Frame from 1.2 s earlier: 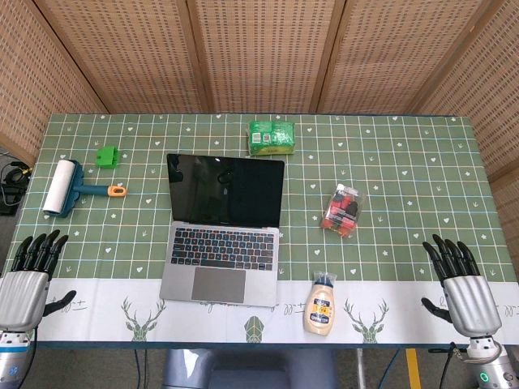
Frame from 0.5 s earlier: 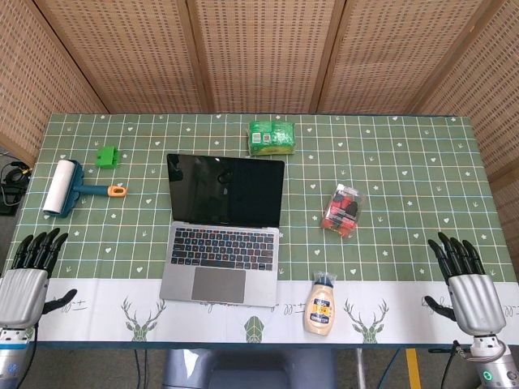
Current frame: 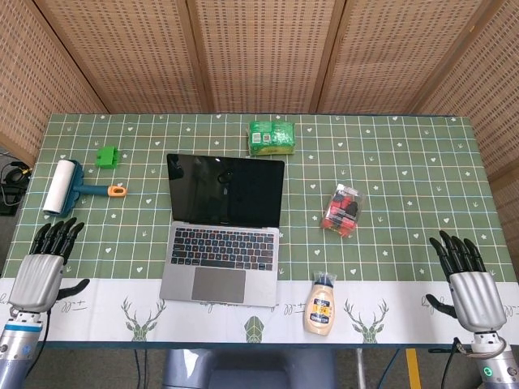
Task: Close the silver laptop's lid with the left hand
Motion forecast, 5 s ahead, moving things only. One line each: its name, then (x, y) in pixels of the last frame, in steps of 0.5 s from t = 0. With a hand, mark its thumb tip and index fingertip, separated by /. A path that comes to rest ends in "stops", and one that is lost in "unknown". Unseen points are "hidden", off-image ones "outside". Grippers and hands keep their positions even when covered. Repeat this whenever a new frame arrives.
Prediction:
silver laptop: (223, 230) (223, 230) (223, 230) (223, 230) (223, 231) (223, 233) (223, 239) (224, 245) (222, 253) (222, 261) (223, 265)
left robot hand: (88, 280)/(83, 224) (116, 216)/(135, 182) (167, 172)/(190, 145) (199, 165)/(219, 145) (210, 167)/(227, 153) (215, 168)/(227, 161) (219, 173)/(230, 173) (221, 183)/(231, 186) (219, 200)/(228, 204) (216, 222)/(223, 230) (209, 242)/(212, 254)
right robot hand: (427, 296)/(431, 238) (434, 291)/(441, 233) (441, 287)/(452, 229) (446, 285)/(458, 227) (448, 284)/(461, 226) (446, 284)/(459, 227) (444, 286)/(455, 228) (442, 287)/(452, 230) (438, 290)/(447, 231) (435, 292)/(442, 234) (433, 294)/(439, 236)

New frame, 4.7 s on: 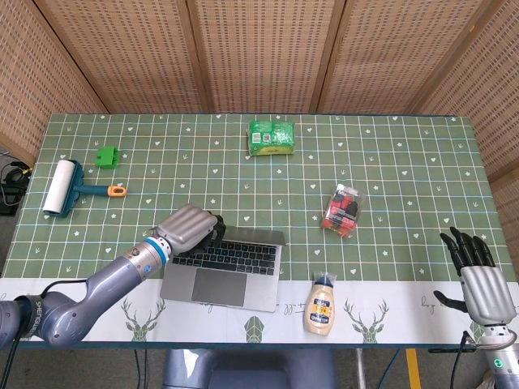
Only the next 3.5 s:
left robot hand: (212, 233)/(217, 246) (206, 247)/(208, 259) (204, 260)/(216, 271) (204, 271)/(214, 283) (208, 283)/(215, 295) (208, 289)/(212, 301) (202, 279)/(217, 278) (198, 273)/(219, 265)

